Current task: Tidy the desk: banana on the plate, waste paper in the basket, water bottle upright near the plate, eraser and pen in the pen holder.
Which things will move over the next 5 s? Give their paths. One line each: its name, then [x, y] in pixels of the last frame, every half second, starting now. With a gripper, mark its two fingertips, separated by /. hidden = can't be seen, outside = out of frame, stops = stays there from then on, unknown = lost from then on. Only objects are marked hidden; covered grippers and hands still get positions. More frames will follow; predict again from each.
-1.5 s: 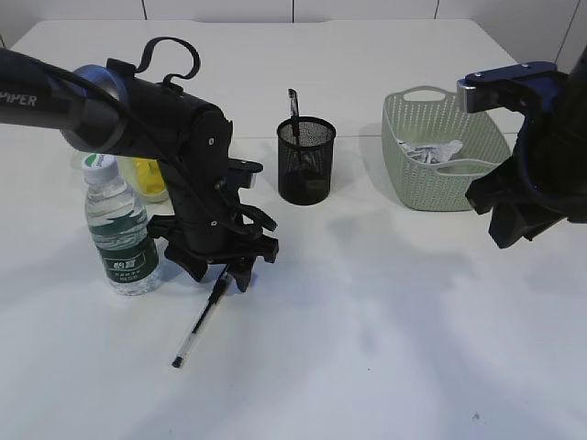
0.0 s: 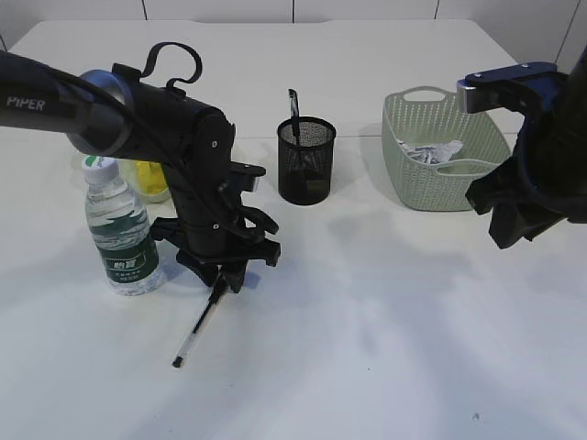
black and clear pen: [204, 313] [210, 307] [217, 300] [270, 198] [313, 110] [328, 58] [319, 61] [312, 73] [306, 86] [304, 110] [302, 135]
robot's left gripper: [219, 281]/[241, 285] [227, 282]/[232, 283] [239, 270]/[244, 271] [288, 157]/[293, 158] [327, 59]/[332, 59] [332, 13]/[337, 13] [314, 23]/[319, 22] [309, 31]/[314, 30] [303, 53]/[307, 53] [303, 76]/[307, 76] [298, 81]/[312, 81]

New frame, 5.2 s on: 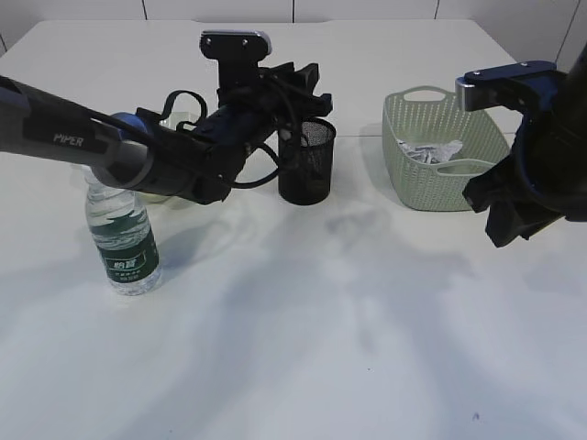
robot's left gripper: [295, 68]/[314, 69] [295, 66]/[315, 66] [291, 16]/[312, 15] outside outside outside outside stops
robot's right gripper: [499, 236]/[519, 230] [503, 242]/[524, 235] [505, 244]/[526, 237] [505, 244]/[527, 237] [498, 232]/[519, 225] [517, 199]/[540, 193] outside outside outside stops

